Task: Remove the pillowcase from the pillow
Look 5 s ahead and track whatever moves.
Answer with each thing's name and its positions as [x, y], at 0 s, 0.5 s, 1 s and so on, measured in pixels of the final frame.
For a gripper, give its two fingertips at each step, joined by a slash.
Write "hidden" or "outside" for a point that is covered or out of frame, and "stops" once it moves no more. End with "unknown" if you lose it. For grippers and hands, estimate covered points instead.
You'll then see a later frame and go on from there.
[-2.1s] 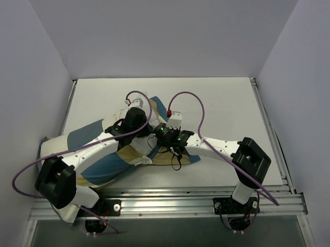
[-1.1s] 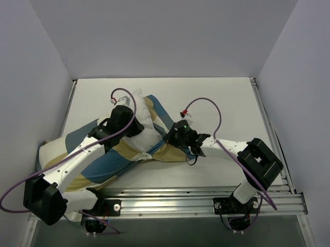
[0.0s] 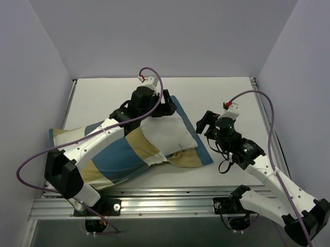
white pillow: [123, 145] [124, 144] [138, 133] [146, 130] [144, 127] [152, 123] [171, 120] [172, 121] [172, 122] [172, 122] [169, 124]
blue, tan and white checked pillowcase: [120, 150] [118, 151] [133, 140] [142, 134] [143, 131] [152, 129] [172, 124] stops
robot's left gripper: [160, 108]/[176, 106] [119, 132]/[136, 126] [122, 134]/[137, 127] [139, 112]/[154, 107] [118, 138]/[134, 131] [127, 122]/[143, 116] [125, 110]/[141, 107] [144, 126]/[161, 135] [152, 137]/[156, 138] [154, 136]/[154, 136] [146, 131]/[146, 131]
robot's right gripper: [198, 124]/[210, 127] [174, 133]/[190, 130] [175, 141]/[175, 141] [163, 171]/[172, 160] [187, 122]/[205, 120] [162, 152]/[176, 146] [162, 149]/[177, 143] [181, 128]/[197, 126] [173, 132]/[188, 129] [175, 135]/[178, 135] [189, 121]/[189, 121]

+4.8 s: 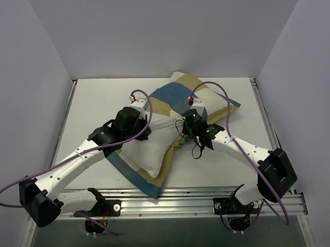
white pillow: [171, 121] [165, 128] [164, 131] [164, 133] [165, 134] [166, 134] [160, 137] [156, 140] [156, 138] [158, 134] [158, 133]
blue, tan and white checked pillowcase: [173, 123] [173, 125] [174, 125] [176, 122] [177, 124] [179, 124] [184, 124] [189, 125] [193, 125] [194, 123] [192, 120]
robot's left gripper: [149, 130]/[149, 130] [140, 135]/[140, 135] [133, 155]/[146, 154] [125, 126]/[141, 123] [134, 138]/[146, 135] [140, 136]/[141, 136] [136, 133]/[136, 133] [124, 134]/[125, 134] [122, 132]/[126, 132] [148, 117]/[164, 128] [163, 140]/[175, 155]
robot's right gripper: [186, 125]/[186, 125] [193, 120]/[193, 120] [196, 128]/[198, 128] [193, 132]/[206, 132] [172, 113]/[188, 107] [145, 121]/[157, 110] [153, 111]/[153, 111] [187, 94]/[187, 94] [186, 94]/[190, 94] [193, 92]/[209, 93] [199, 126]/[217, 127]

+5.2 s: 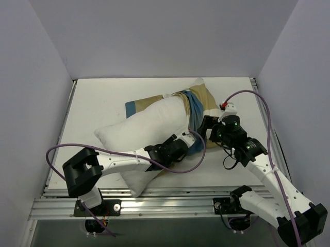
white pillow: [158, 133] [158, 131] [156, 134] [152, 146] [146, 154] [133, 143] [111, 139] [121, 132] [133, 131] stops
blue, tan and white checked pillowcase: [191, 118] [192, 116] [190, 116] [187, 120] [211, 140] [222, 122] [243, 118] [220, 124] [202, 136] [205, 134] [206, 134]
robot's left gripper: [168, 144]/[173, 150] [168, 138]/[168, 138] [167, 139]/[167, 139] [152, 138]/[153, 138] [129, 146]/[130, 146] [111, 138]/[111, 138] [103, 113]/[104, 113] [119, 115]/[132, 115] [101, 119]/[121, 117] [73, 122]/[96, 118] [22, 147]/[48, 138]
robot's right gripper: [198, 131]/[214, 131] [188, 143]/[201, 143] [183, 142]/[189, 142] [202, 119]/[202, 119] [229, 108]/[229, 108] [262, 93]/[262, 93] [267, 74]/[267, 74] [208, 97]/[208, 97] [175, 113]/[189, 114] [212, 95]/[234, 99] [273, 113]/[297, 124]

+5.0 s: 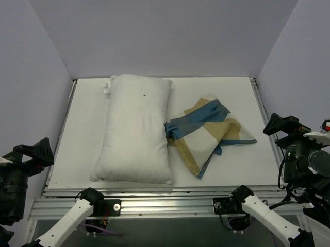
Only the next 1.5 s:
robot's left gripper: [22, 147]/[48, 138] [29, 158]/[53, 148] [36, 156]/[60, 147] [40, 156]/[63, 147]
robot's right gripper: [273, 113]/[297, 125] [281, 132]/[304, 143] [276, 128]/[299, 139] [272, 126]/[295, 136]

